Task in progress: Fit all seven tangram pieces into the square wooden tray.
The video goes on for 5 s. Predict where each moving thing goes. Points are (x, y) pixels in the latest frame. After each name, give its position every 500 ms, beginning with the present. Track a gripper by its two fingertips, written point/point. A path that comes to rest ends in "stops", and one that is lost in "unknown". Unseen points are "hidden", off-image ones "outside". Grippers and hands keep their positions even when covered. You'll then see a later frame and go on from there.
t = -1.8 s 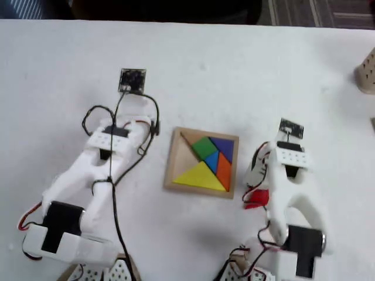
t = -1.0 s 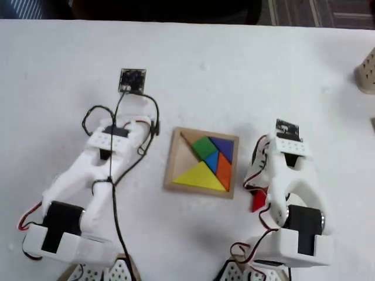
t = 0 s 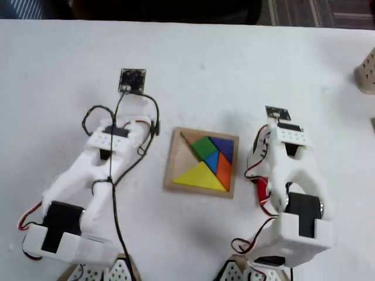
red triangle tangram piece: (270, 184) (270, 184) (268, 174) (268, 173) (268, 171) (268, 170) (269, 170) (268, 171) (266, 170) (267, 172) (254, 172)
right gripper: (257, 181)/(275, 184) (258, 181)/(276, 184) (261, 170)/(278, 172) (262, 167)/(279, 170) (261, 162)/(278, 164) (258, 161)/(275, 165) (256, 163)/(274, 167) (258, 162)/(275, 166) (259, 165)/(274, 168) (261, 169)/(272, 171) (249, 167)/(259, 168)

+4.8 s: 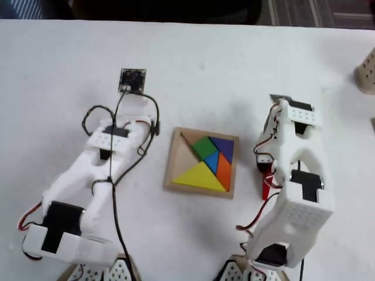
red triangle tangram piece: (268, 175) (233, 167) (208, 163) (196, 166) (194, 167) (194, 167) (194, 167) (207, 168) (206, 166) (206, 164) hidden
left gripper: (131, 128)/(139, 129) (121, 126)/(129, 127) (113, 125)/(121, 125) (109, 125)/(117, 124) (116, 125)/(124, 125) (140, 134)/(148, 136) (172, 149)/(180, 153) (182, 155)/(189, 160) (202, 169)/(207, 176) (203, 169)/(208, 174) (188, 157)/(195, 162)
right gripper: (263, 170)/(272, 172) (229, 162)/(238, 162) (204, 157)/(213, 156) (192, 158)/(202, 157) (223, 148)/(238, 146) (254, 149)/(272, 150) (275, 161)/(294, 165) (273, 166)/(292, 170) stops

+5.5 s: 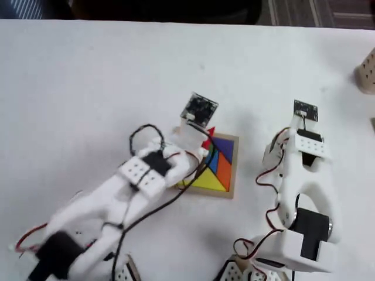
red triangle tangram piece: (198, 148) (193, 150) (188, 152) (182, 153) (180, 153) (180, 158) (181, 159) (184, 159) stops
left gripper: (181, 149)/(188, 153) (177, 146)/(184, 150) (173, 143)/(180, 147) (162, 137)/(170, 139) (155, 139)/(163, 142) (158, 156)/(167, 158) (166, 160)/(174, 163) (175, 153)/(182, 157) (175, 149)/(183, 153) (176, 145)/(184, 149) (166, 145)/(173, 148)

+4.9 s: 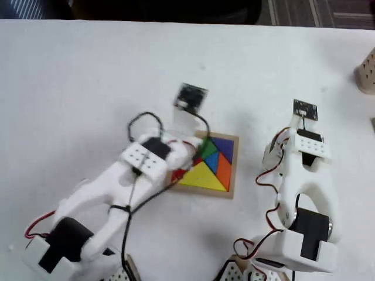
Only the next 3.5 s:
left gripper: (177, 142)/(185, 146) (120, 155)/(128, 155) (86, 166)/(94, 165) (86, 176)/(94, 175) (86, 185)/(94, 183) stops
right gripper: (273, 164)/(291, 168) (258, 166)/(277, 167) (247, 172)/(267, 171) (242, 186)/(260, 183) (237, 197)/(255, 193) stops

